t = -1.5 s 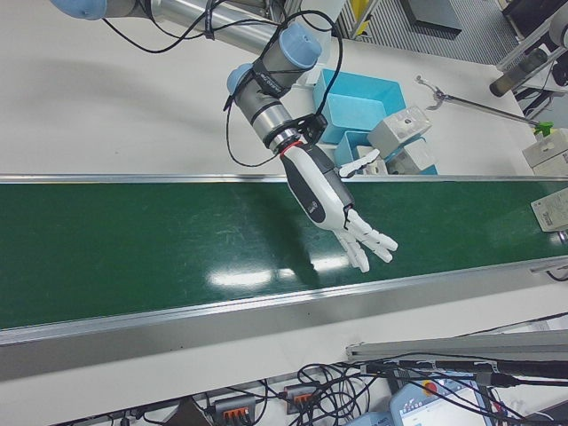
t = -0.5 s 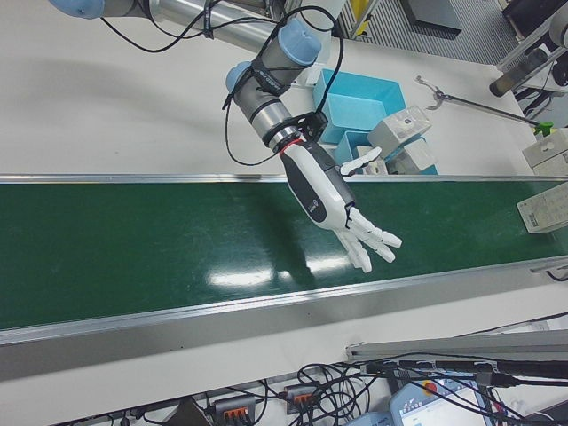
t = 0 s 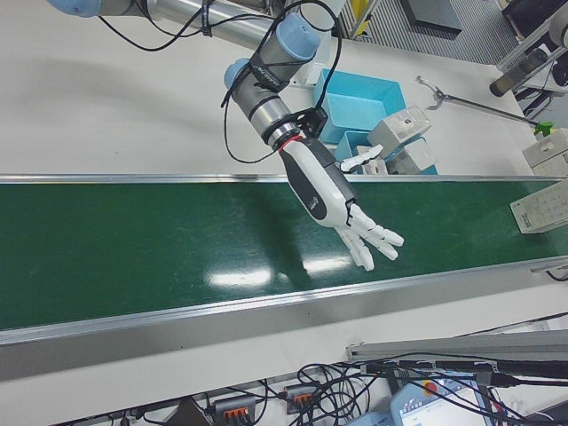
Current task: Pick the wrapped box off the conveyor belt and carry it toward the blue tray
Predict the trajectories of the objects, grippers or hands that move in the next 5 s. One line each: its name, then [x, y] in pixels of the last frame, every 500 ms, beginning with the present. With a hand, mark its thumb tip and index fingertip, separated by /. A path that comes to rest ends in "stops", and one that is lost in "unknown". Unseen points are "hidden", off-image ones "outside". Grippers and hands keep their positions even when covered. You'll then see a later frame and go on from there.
plastic-wrapped white box: [552, 206] [546, 206] [540, 206] [534, 206] [527, 207] [520, 207] [512, 207] [503, 207] [495, 208] [486, 208] [477, 209]
white five-fingered robot hand: [382, 147]/[403, 241] [392, 158]/[415, 240] [402, 168]/[426, 238] [411, 163]/[437, 231] [413, 159]/[438, 231] [410, 157]/[432, 238] [407, 157]/[427, 242] [405, 158]/[425, 242] [402, 159]/[423, 242] [400, 161]/[421, 245] [398, 163]/[419, 247]

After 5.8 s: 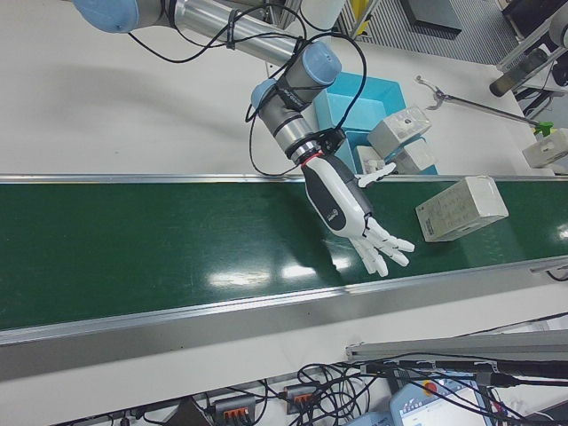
plastic-wrapped white box: [461, 209] [452, 209] [442, 209] [432, 210] [422, 210] [412, 210] [402, 210] [397, 207] [416, 184] [433, 163] [448, 144]
white five-fingered robot hand: [395, 165]/[414, 248] [393, 166]/[412, 249] [392, 167]/[410, 249] [392, 166]/[410, 249] [393, 165]/[412, 249] [392, 167]/[414, 245] [389, 173]/[416, 238] [391, 172]/[419, 230] [416, 138]/[432, 211] [437, 114]/[449, 191] [457, 100]/[467, 169]

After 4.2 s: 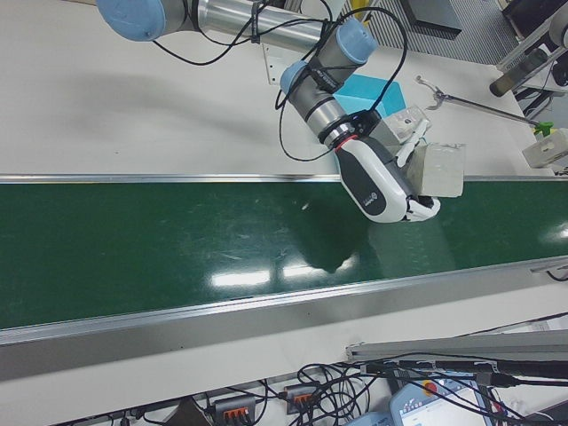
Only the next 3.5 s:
plastic-wrapped white box: [425, 174] [440, 154] [454, 135] [453, 130] [442, 135] [440, 139] [437, 143] [436, 146]
white five-fingered robot hand: [427, 122]/[438, 202] [446, 108]/[457, 181] [466, 94]/[476, 159] [465, 89]/[477, 151] [455, 90]/[471, 153] [466, 85]/[492, 152] [477, 79]/[514, 150] [485, 75]/[528, 149]

